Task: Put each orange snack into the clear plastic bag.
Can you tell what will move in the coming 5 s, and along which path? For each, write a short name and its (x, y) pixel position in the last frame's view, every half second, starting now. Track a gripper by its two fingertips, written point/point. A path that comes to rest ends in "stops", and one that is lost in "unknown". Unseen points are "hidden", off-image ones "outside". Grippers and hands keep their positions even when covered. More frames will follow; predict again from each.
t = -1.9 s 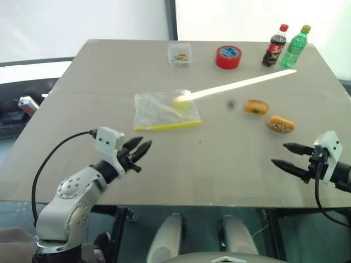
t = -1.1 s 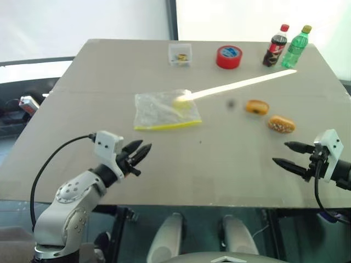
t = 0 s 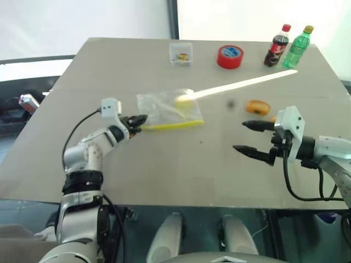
clear plastic bag with yellow zipper: (169, 110) (173, 110) (193, 127) (191, 121) (188, 116) (190, 111) (189, 111) (189, 109) (189, 108) (190, 106) (189, 103)
left gripper: (145, 117)/(148, 116) (147, 116)/(149, 114) (167, 123)/(169, 121) (166, 118)/(169, 118) (165, 114)/(168, 114) (170, 118)/(175, 122) (172, 120)/(176, 127) (175, 122)/(177, 125) (175, 121)/(177, 124) (178, 122)/(180, 124) (180, 122)/(182, 123)
right gripper: (242, 123)/(233, 146) (241, 124)/(231, 146) (223, 122)/(213, 145) (219, 121)/(213, 135) (215, 120)/(212, 126) (214, 119)/(211, 122) (212, 120)/(210, 122) (214, 116)/(207, 127) (210, 119)/(206, 124) (205, 112)/(202, 113) (192, 96)/(187, 116)

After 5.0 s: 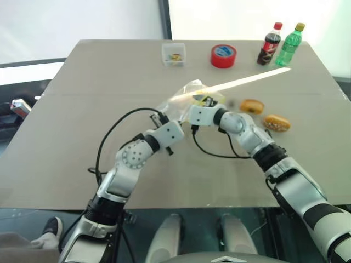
clear plastic bag with yellow zipper: (189, 103) (187, 112) (185, 107) (185, 105) (189, 104) (196, 106) (199, 106) (199, 108) (199, 106) (198, 109) (199, 111)
orange bun with sesame seeds: (276, 123) (276, 123) (279, 123) (275, 123) (243, 122) (224, 117) (221, 117) (218, 119) (211, 112) (202, 112) (200, 114)
left gripper: (180, 122)/(182, 123) (177, 117)/(179, 119) (176, 117)/(178, 119) (176, 117)/(178, 119) (179, 117)/(181, 119) (186, 119)/(188, 122) (189, 122)/(191, 124) (191, 123)/(193, 126) (193, 123)/(195, 126) (196, 122)/(198, 125) (192, 122)/(194, 124)
right gripper: (192, 96)/(187, 116) (201, 111)/(198, 135) (254, 113)/(243, 130) (275, 118)/(266, 128) (241, 119)/(236, 125) (221, 115)/(218, 119) (217, 116)/(214, 119) (211, 115)/(212, 119) (209, 109)/(209, 113) (200, 108)/(201, 114) (221, 107)/(217, 118)

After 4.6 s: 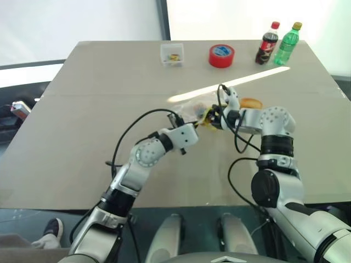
orange bun with dark spot: (251, 105) (250, 105) (249, 105) (242, 107) (234, 109) (223, 121) (217, 115) (211, 109) (211, 112) (213, 114) (214, 115)
left gripper: (196, 122)/(198, 124) (191, 122)/(193, 124) (186, 122)/(188, 124) (186, 122)/(188, 124) (186, 122)/(188, 124) (186, 122)/(189, 124) (191, 121)/(193, 124) (195, 121)/(197, 124) (195, 123)/(197, 125) stops
right gripper: (198, 108)/(200, 115) (227, 106)/(221, 119) (256, 104)/(243, 123) (248, 104)/(240, 118) (236, 106)/(231, 114) (221, 117)/(219, 119) (216, 111)/(216, 114) (212, 105)/(212, 108) (219, 108)/(216, 116) (231, 109)/(224, 120) (237, 109)/(229, 123)

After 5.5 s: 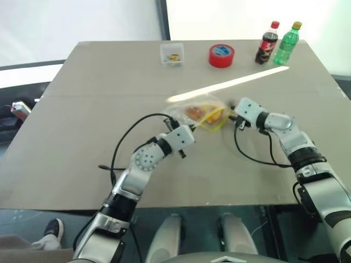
clear plastic bag with yellow zipper: (200, 113) (202, 109) (218, 104) (220, 108) (220, 110) stops
orange bun with sesame seeds: (195, 113) (199, 112) (207, 113) (207, 114) (206, 115) stops
orange bun with dark spot: (212, 115) (214, 110) (220, 118) (220, 120) (219, 120) stops
left gripper: (194, 125)/(196, 128) (191, 122)/(194, 124) (191, 81)/(194, 83) (202, 88)/(204, 91) (202, 92)/(203, 94) (200, 93)/(201, 95) (200, 93)/(201, 96) (201, 94)/(202, 96) stops
right gripper: (231, 107)/(228, 117) (236, 104)/(234, 106) (260, 62)/(254, 81) (224, 75)/(221, 96) (210, 84)/(208, 99) (206, 90)/(205, 96) (205, 92)/(204, 94) (202, 95)/(202, 97) (203, 91)/(203, 100) (203, 94)/(203, 96) (205, 94)/(205, 97)

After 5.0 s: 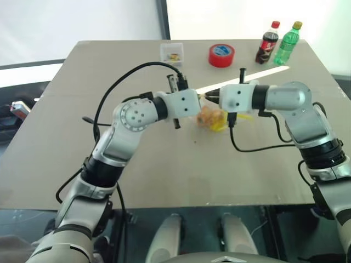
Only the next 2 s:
clear plastic bag with yellow zipper: (218, 111) (213, 111) (213, 111) (205, 72) (207, 117)
orange bun with sesame seeds: (205, 117) (203, 115) (203, 115) (192, 82) (201, 112)
orange bun with dark spot: (217, 120) (218, 117) (218, 116) (209, 86) (214, 110)
left gripper: (199, 96)/(200, 98) (188, 96)/(189, 99) (188, 96)/(189, 99) (176, 42)/(178, 44) (177, 127)/(186, 140)
right gripper: (205, 94)/(205, 97) (228, 96)/(228, 99) (242, 96)/(242, 99) (242, 59)/(241, 61) (247, 112)/(243, 127)

